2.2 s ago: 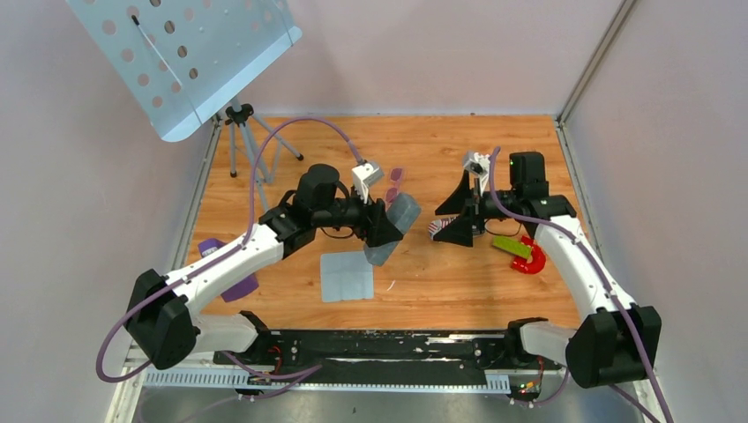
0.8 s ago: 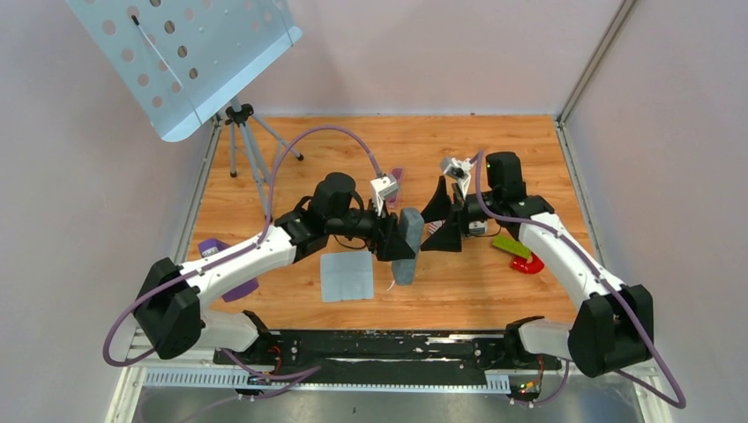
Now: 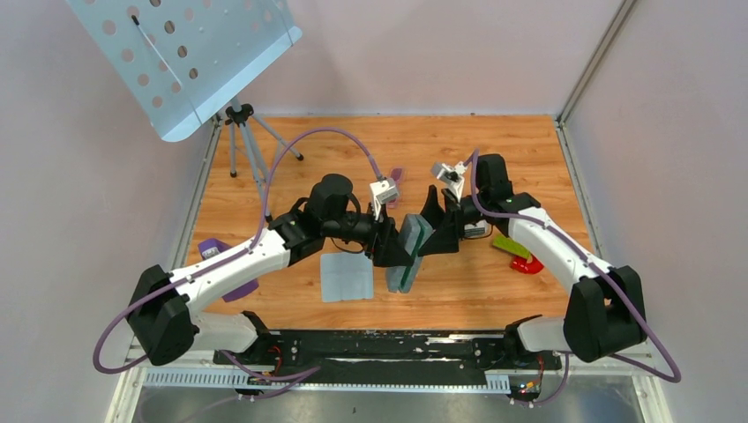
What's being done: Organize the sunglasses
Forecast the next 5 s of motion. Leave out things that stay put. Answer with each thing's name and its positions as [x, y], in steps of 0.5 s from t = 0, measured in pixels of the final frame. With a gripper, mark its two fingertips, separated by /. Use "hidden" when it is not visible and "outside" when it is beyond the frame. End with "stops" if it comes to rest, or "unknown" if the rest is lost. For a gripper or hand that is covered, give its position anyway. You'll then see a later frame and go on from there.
grey glasses case with green lining: [408, 252] [404, 249] [402, 247] [406, 252] [419, 257] [421, 277] [420, 284] [415, 279] [409, 274] stops
robot's left gripper: [407, 246]/[413, 262] [401, 241]/[410, 256] [397, 241]/[408, 255] [407, 253]/[414, 269] [406, 252]/[417, 267] [415, 268]/[425, 277] [413, 276]/[425, 283] [411, 273]/[424, 280] [408, 268]/[421, 274] [405, 262]/[423, 273] [388, 204]/[413, 222]
robot's right gripper: [418, 251]/[408, 235] [419, 249]/[412, 236] [415, 245]/[414, 238] [424, 234]/[431, 229] [450, 223]/[459, 208] [480, 249]/[488, 232] [477, 260]/[482, 240] [473, 259]/[477, 241] [472, 257]/[473, 241] stops

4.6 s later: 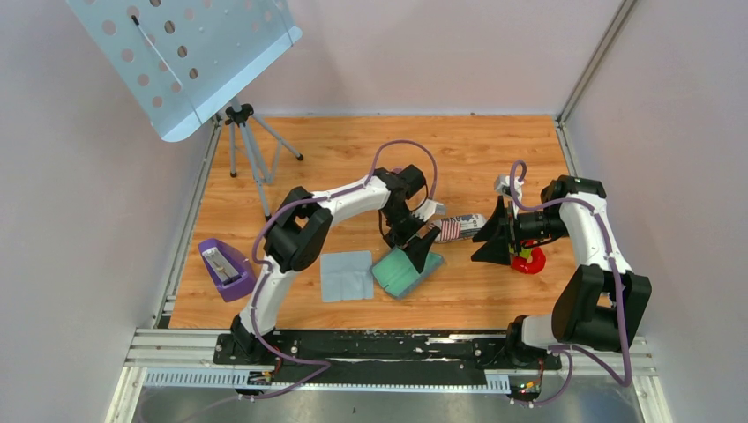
grey glasses case with green lining: [407, 271] [407, 269] [407, 267] [409, 269] [412, 271] [413, 272] [413, 272] [413, 272] [412, 269] [406, 248] [401, 230]
robot's left gripper: [404, 258]/[422, 270] [376, 202]/[403, 219] [370, 243]/[388, 254] [369, 241]/[395, 254] [333, 224]/[365, 233] [310, 249]/[342, 255] [307, 249]/[340, 254] [308, 249]/[341, 255] [308, 255]/[340, 261] stops
robot's right gripper: [472, 257]/[473, 241] [460, 261]/[461, 243] [428, 260]/[429, 252] [435, 274]/[436, 267] [435, 274]/[436, 268] [440, 265]/[441, 248] [428, 254]/[419, 230] [414, 258]/[408, 244] [414, 254]/[411, 247] [410, 240]/[409, 235] [404, 214]/[404, 209]

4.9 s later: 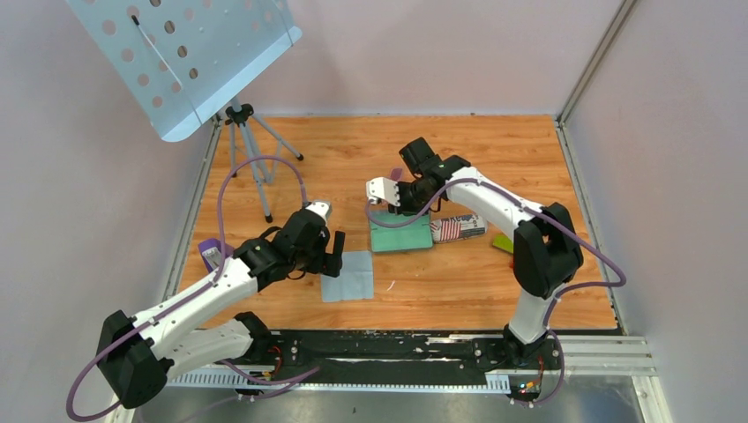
robot's left gripper: [309, 256]/[341, 263] [309, 257]/[341, 264] [307, 257]/[339, 263] [292, 254]/[327, 253] [302, 262]/[322, 260] [337, 249]/[353, 248] [366, 269]/[381, 270] [386, 286]/[401, 291] [372, 259]/[397, 269] [360, 256]/[385, 265] [374, 264]/[398, 271]
robot's right gripper: [406, 215]/[405, 210] [402, 213]/[402, 208] [402, 216]/[401, 201] [390, 244]/[388, 232] [388, 257]/[387, 250] [417, 225]/[418, 218] [454, 225]/[457, 218] [452, 225]/[456, 218] [457, 222]/[461, 215] stops

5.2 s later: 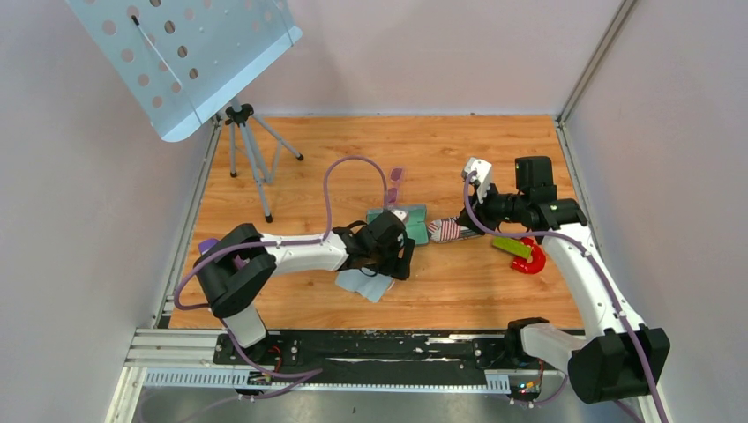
light blue cleaning cloth: [367, 275] [395, 290] [398, 297] stops
robot's left gripper: [385, 268]/[409, 276] [410, 299]/[431, 315] [397, 263]/[419, 283] [354, 273]/[369, 282] [368, 274]/[377, 280] [369, 278]/[376, 283] [374, 281]/[374, 281] stops
robot's right gripper: [457, 221]/[461, 214] [456, 221]/[460, 214] [455, 221]/[458, 215] [432, 246]/[433, 241] [430, 244]/[431, 240] [431, 245]/[432, 240] [430, 246]/[431, 240] [418, 269]/[416, 261] stops

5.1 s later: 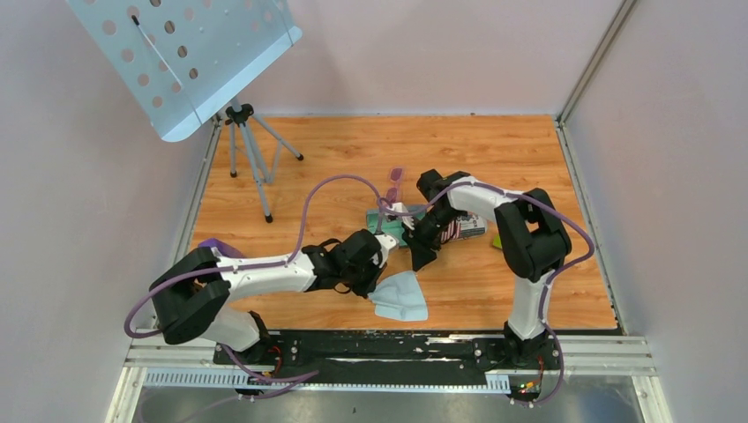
robot's left gripper: [374, 288]/[374, 288] [371, 289]/[371, 289] [371, 290]/[371, 290] [369, 287]/[369, 287] [367, 288]/[367, 288] [367, 288]/[367, 288] [367, 287]/[367, 287] [366, 290]/[366, 290] [364, 291]/[364, 291] [378, 271]/[378, 271] [385, 265]/[385, 265]
robot's right gripper: [414, 269]/[414, 263] [411, 270]/[411, 263] [408, 273]/[408, 266] [406, 278]/[405, 271] [407, 278]/[406, 271] [402, 276]/[402, 267] [400, 275]/[400, 268] [402, 273]/[401, 269] [402, 272]/[402, 272] [415, 259]/[415, 259] [423, 260]/[423, 260]

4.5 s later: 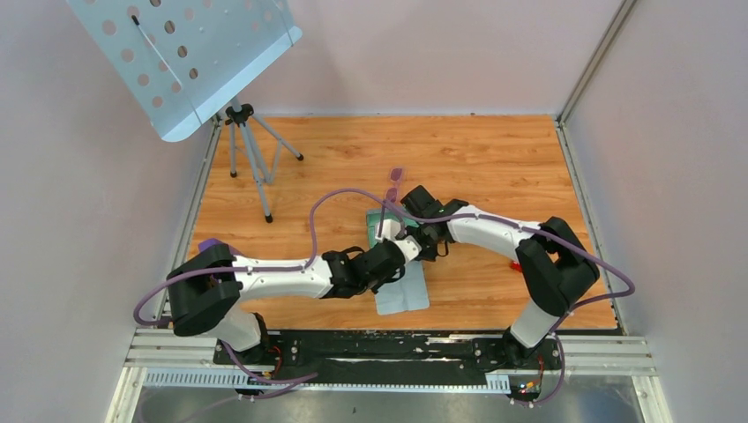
robot's left gripper: [379, 269]/[379, 269] [386, 266]/[386, 266] [386, 273]/[386, 273] [385, 280]/[385, 280] [383, 291]/[383, 291] [384, 299]/[384, 299] [381, 304]/[381, 304] [381, 304]/[381, 305] [380, 304]/[381, 306] [377, 299]/[378, 304] [374, 287]/[377, 298]
robot's right gripper: [417, 259]/[417, 259] [423, 260]/[423, 260] [425, 269]/[425, 269] [426, 277]/[426, 277] [422, 289]/[422, 289] [423, 291]/[423, 291] [424, 296]/[424, 296] [425, 299]/[425, 299] [426, 302]/[426, 301] [426, 310]/[425, 307] [423, 295]/[423, 292]

